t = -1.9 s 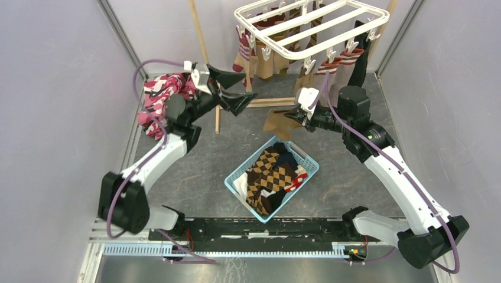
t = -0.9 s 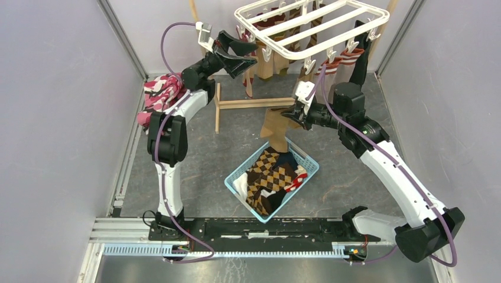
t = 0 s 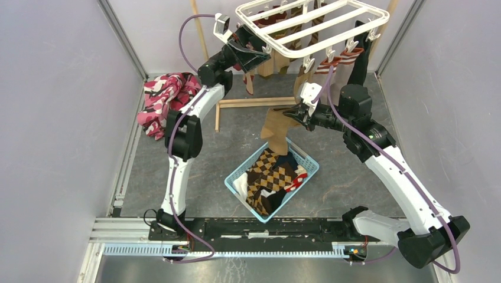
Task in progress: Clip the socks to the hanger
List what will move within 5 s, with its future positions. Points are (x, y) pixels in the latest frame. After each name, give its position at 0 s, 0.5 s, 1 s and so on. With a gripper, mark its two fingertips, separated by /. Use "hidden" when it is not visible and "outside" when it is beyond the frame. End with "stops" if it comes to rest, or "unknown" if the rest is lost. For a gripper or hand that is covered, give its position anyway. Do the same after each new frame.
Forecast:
brown sock: (278, 129) (278, 128) (278, 128) (278, 127) (277, 127) (275, 126) (260, 123) (261, 97) (257, 101) (263, 93) (268, 92)
robot's left gripper: (277, 43)/(270, 54) (276, 42)/(269, 51) (275, 41)/(267, 47) (272, 41)/(265, 46) (270, 42)/(266, 45) (268, 42)/(266, 43) (269, 43)/(267, 44) (269, 43)/(267, 44) (270, 44)/(268, 44) (270, 43)/(268, 44) (275, 46)/(273, 47)
robot's right gripper: (284, 112)/(284, 112) (284, 112)/(284, 112) (285, 111)/(285, 111) (285, 111)/(285, 111) (285, 111)/(285, 111) (285, 111)/(285, 111) (265, 104)/(265, 104) (265, 84)/(265, 84) (265, 80)/(265, 80) (266, 80)/(266, 80) (273, 80)/(273, 80)

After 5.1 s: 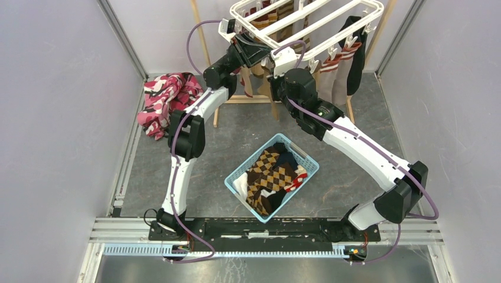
brown sock: (269, 92) (266, 96) (266, 101) (261, 100) (266, 100) (271, 101) (274, 101) (269, 106) (261, 110) (267, 98) (272, 94)
robot's right gripper: (274, 78)/(274, 78) (272, 77)/(272, 77) (269, 79)/(269, 79) (265, 79)/(265, 79) (265, 77)/(265, 77) (268, 78)/(268, 78) (279, 84)/(279, 84) (271, 95)/(271, 95) (260, 80)/(260, 80) (270, 71)/(270, 71) (272, 72)/(272, 72)

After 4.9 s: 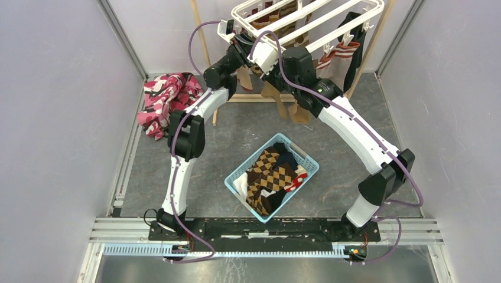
brown sock: (273, 94) (265, 95) (266, 93) (267, 91) (267, 91) (266, 91) (265, 91) (264, 92) (262, 93) (263, 93) (273, 92)
robot's right gripper: (272, 72)/(272, 72) (272, 72)/(272, 72) (271, 72)/(271, 72) (272, 73)/(272, 73) (274, 73)/(274, 73) (274, 73)/(274, 73) (272, 73)/(272, 73) (269, 73)/(269, 73) (267, 73)/(267, 73) (267, 72)/(267, 72) (279, 60)/(279, 60)

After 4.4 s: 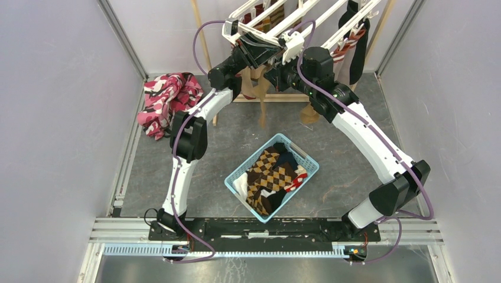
brown sock: (262, 93) (271, 92) (281, 91) (290, 89) (288, 87) (291, 87) (291, 86) (290, 84) (290, 85) (290, 88) (292, 91)
robot's left gripper: (281, 46)/(279, 48) (280, 45)/(273, 51) (279, 54)/(272, 59) (277, 56)/(271, 62) (275, 64)/(271, 70) (266, 79)/(263, 88) (265, 96)/(268, 111) (281, 83)/(294, 101) (277, 76)/(293, 91) (280, 75)/(293, 87) (284, 72)/(295, 83)
robot's right gripper: (267, 72)/(267, 72) (279, 61)/(279, 61) (283, 65)/(285, 64) (290, 68)/(292, 67) (290, 77)/(308, 66) (318, 97)/(336, 80) (315, 120)/(329, 100) (307, 111)/(320, 87) (299, 94)/(314, 69) (291, 74)/(312, 58) (292, 62)/(312, 54)

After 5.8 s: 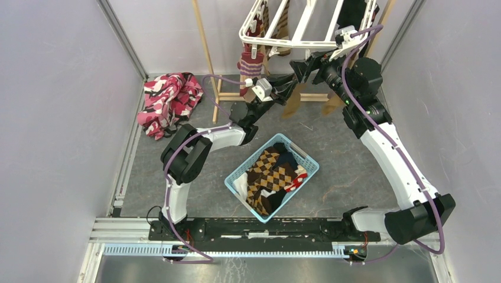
robot's left gripper: (298, 73)/(300, 76) (300, 73)/(300, 73) (300, 74)/(300, 74) (300, 73)/(300, 73) (300, 73)/(300, 73) (300, 73)/(300, 73) (301, 73)/(301, 73) (301, 72)/(301, 72) (301, 72)/(301, 72) (301, 72)/(301, 72) (292, 63)/(292, 63)
robot's right gripper: (293, 60)/(313, 53) (302, 58)/(324, 52) (304, 57)/(323, 55) (301, 53)/(320, 48) (294, 65)/(314, 57) (292, 58)/(310, 51) (291, 54)/(307, 48) (293, 52)/(305, 47) (295, 51)/(302, 48) stops

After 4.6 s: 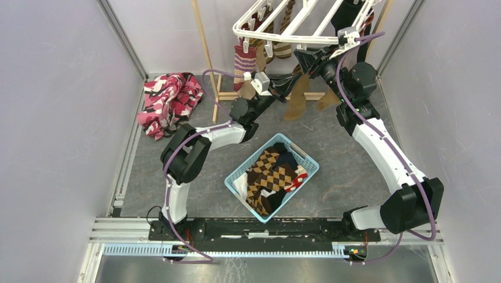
robot's left gripper: (301, 72)/(301, 72) (292, 61)/(292, 61) (293, 71)/(293, 71) (295, 73)/(295, 73) (297, 74)/(297, 74) (290, 95)/(290, 95) (298, 93)/(298, 93) (302, 85)/(302, 85) (301, 84)/(301, 84) (301, 82)/(301, 82) (297, 79)/(297, 79)

